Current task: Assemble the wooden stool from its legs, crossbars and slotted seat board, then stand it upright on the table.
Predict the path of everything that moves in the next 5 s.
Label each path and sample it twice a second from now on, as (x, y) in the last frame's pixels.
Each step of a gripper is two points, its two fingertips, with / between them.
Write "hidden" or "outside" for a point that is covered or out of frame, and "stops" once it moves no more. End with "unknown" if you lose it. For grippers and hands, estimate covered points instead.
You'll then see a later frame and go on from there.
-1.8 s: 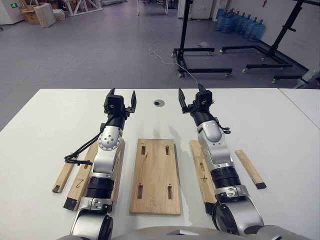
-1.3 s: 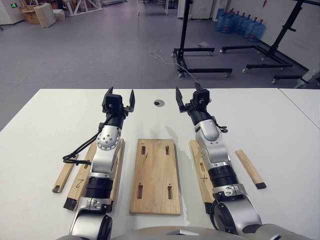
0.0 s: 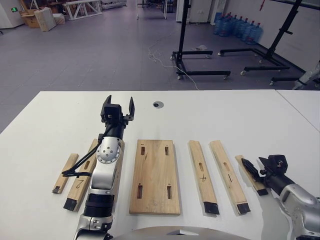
short wooden crossbar: (251, 175) (251, 170) (251, 167) (246, 162) (211, 134) (175, 105) (150, 97) (149, 103) (149, 105) (134, 100) (93, 128)
left gripper: (111, 95)/(131, 97) (109, 96)/(130, 97) (108, 98)/(128, 98) (110, 100)/(130, 100) (125, 100)/(141, 100) (140, 100)/(152, 100) (147, 96)/(156, 95) (147, 94)/(153, 93) (147, 94)/(151, 93) (130, 89)/(134, 88) (92, 116)/(96, 116)
right gripper: (242, 158)/(258, 157) (243, 162)/(259, 160) (245, 166)/(260, 163) (245, 165)/(253, 162) (210, 139)/(218, 135) (176, 114)/(183, 108) (151, 106)/(157, 98) (150, 112)/(155, 103) (150, 113)/(156, 104) (153, 113)/(158, 101) (174, 104)/(187, 96)

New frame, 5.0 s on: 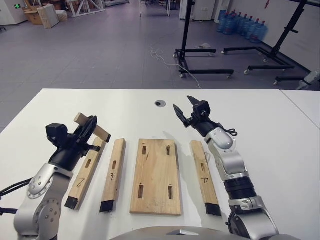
short wooden crossbar: (93, 128) (82, 144) (75, 154) stops
left gripper: (92, 116)/(96, 116) (81, 133)/(85, 132) (74, 143)/(79, 142) (74, 143)/(79, 142) (75, 142)/(80, 141) (74, 138)/(82, 138) (73, 135)/(83, 135) (67, 112)/(79, 113) (55, 90)/(68, 90) (58, 100)/(70, 101) (67, 110)/(79, 110)
right gripper: (174, 104)/(187, 96) (177, 105)/(192, 98) (178, 105)/(193, 99) (175, 107)/(190, 101) (175, 107)/(190, 101) (176, 106)/(190, 100) (176, 104)/(191, 99) (177, 103)/(192, 98) (176, 102)/(191, 96) (174, 102)/(189, 96) (173, 101)/(187, 95)

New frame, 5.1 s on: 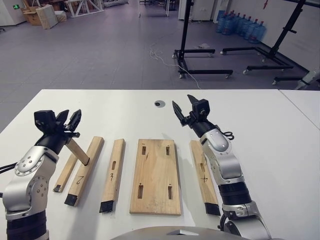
short wooden crossbar: (75, 152) (75, 152) (75, 152) (75, 152) (78, 151) (78, 95) (100, 96) (111, 97) (114, 100) (122, 103) (133, 107)
wooden leg marked 2: (85, 172) (85, 172) (85, 172) (85, 172) (86, 170) (102, 110) (128, 113) (140, 117) (141, 122) (149, 121) (160, 118)
left gripper: (69, 109)/(81, 109) (13, 127)/(28, 127) (57, 163)/(73, 167) (78, 171)/(95, 175) (79, 169)/(91, 172) (93, 115)/(107, 116) (120, 118)/(131, 124) (131, 121)/(140, 129) (132, 125)/(141, 133) (127, 125)/(137, 132) (118, 124)/(131, 128)
right gripper: (173, 101)/(187, 94) (175, 100)/(190, 94) (175, 105)/(190, 99) (175, 106)/(190, 100) (175, 105)/(190, 100) (180, 91)/(196, 86) (161, 95)/(170, 95) (152, 95)/(158, 98) (150, 93)/(155, 96) (153, 95)/(157, 96) (159, 100)/(161, 96)

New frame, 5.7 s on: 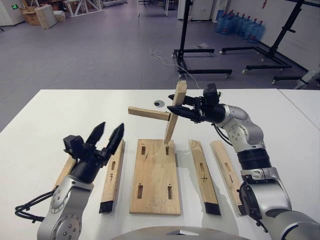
short wooden crossbar: (149, 113) (150, 121) (150, 126) (151, 126) (150, 125) (153, 124) stops
wooden leg marked 2: (175, 113) (177, 119) (176, 124) (176, 125) (175, 125) (178, 125) stops
wooden leg marked 1: (230, 177) (230, 177) (230, 177) (230, 177) (230, 177) (230, 177) (230, 177) (229, 177) (229, 176) (223, 123) (200, 75)
left gripper: (105, 121)/(123, 123) (85, 124)/(106, 122) (86, 128)/(108, 126) (87, 129)/(109, 127) (91, 130)/(112, 128) (91, 132)/(112, 129) (87, 134)/(109, 132) (86, 137)/(109, 136) (94, 139)/(116, 140) (87, 124)/(111, 124) (108, 112)/(126, 120)
right gripper: (167, 107)/(168, 97) (169, 115)/(169, 104) (168, 120)/(169, 109) (169, 121)/(169, 111) (167, 119)/(167, 111) (178, 112)/(178, 103) (203, 115)/(210, 111) (220, 151)/(236, 149) (223, 175)/(236, 172) (217, 129)/(230, 128) (199, 94)/(210, 89)

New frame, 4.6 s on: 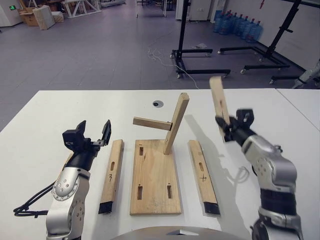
wooden leg marked 1: (222, 109) (185, 83) (147, 119) (139, 139) (132, 139) (109, 131) (105, 118) (113, 117) (120, 127) (121, 131) (122, 133)
slotted wooden seat board: (155, 178) (155, 178) (155, 178) (155, 178) (155, 178) (155, 178) (155, 178) (155, 178) (156, 178) (158, 181) (156, 184)
left gripper: (86, 120)/(109, 119) (119, 114)/(134, 125) (139, 115)/(148, 133) (141, 117)/(147, 129) (135, 116)/(140, 126) (113, 112)/(119, 120) (110, 104)/(116, 111) (117, 104)/(123, 112) (126, 114)/(128, 123) (129, 118)/(130, 129) (132, 121)/(132, 131)
right gripper: (215, 117)/(229, 116) (188, 105)/(197, 97) (161, 145)/(164, 130) (155, 162)/(156, 145) (155, 164)/(155, 146) (163, 159)/(160, 140) (168, 144)/(165, 125) (167, 133)/(165, 114) (166, 127)/(164, 108) (169, 113)/(167, 94) (171, 117)/(169, 97)

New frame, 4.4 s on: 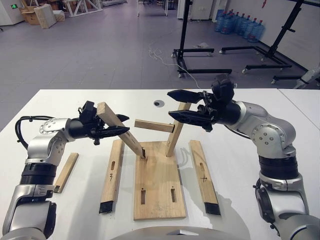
short wooden crossbar: (154, 126) (152, 128) (150, 131) (148, 132) (146, 133) (145, 134) (143, 136) (144, 134) stops
wooden leg marked 2: (178, 126) (177, 128) (175, 131) (173, 133) (170, 134) (170, 136) (168, 137) (169, 137) (170, 137) stops
wooden leg marked 1: (121, 130) (122, 132) (123, 135) (122, 137) (120, 138) (119, 139) (117, 139) (119, 137) (120, 138) stops
slotted wooden seat board: (158, 181) (156, 184) (155, 187) (153, 189) (151, 190) (150, 192) (147, 193) (145, 193) (148, 194) stops
left gripper: (129, 118)/(130, 128) (131, 120)/(132, 131) (133, 122)/(134, 133) (133, 124)/(134, 134) (130, 124)/(130, 134) (129, 123)/(129, 133) (126, 122)/(126, 131) (128, 122)/(128, 130) (129, 124)/(130, 133) (130, 124)/(132, 134) (131, 124)/(133, 134)
right gripper: (169, 113)/(167, 94) (170, 117)/(169, 96) (172, 121)/(171, 99) (174, 125)/(172, 101) (174, 128)/(170, 104) (177, 134)/(170, 107) (177, 136)/(169, 109) (175, 136)/(168, 110) (164, 130)/(160, 103) (146, 121)/(145, 93) (137, 124)/(130, 101)

